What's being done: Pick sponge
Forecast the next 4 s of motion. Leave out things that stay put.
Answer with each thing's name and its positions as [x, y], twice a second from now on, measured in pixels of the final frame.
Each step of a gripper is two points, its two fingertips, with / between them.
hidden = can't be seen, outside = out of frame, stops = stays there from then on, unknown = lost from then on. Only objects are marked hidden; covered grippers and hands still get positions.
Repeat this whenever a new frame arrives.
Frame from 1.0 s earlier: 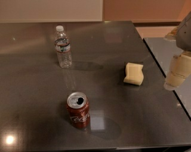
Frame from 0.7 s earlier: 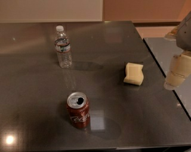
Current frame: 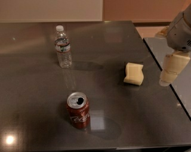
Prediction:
yellow sponge: [134, 74] [134, 74] [134, 74] [134, 74] [134, 74] [134, 74] [135, 74] [136, 67] [137, 57]
robot gripper: [155, 37]/[163, 85] [143, 40]/[158, 84] [131, 48]/[152, 87] [126, 55]/[147, 90] [124, 60]/[142, 90] [123, 65]/[136, 88] [124, 68]/[135, 86] [125, 61]/[134, 78] [127, 50]/[135, 69]

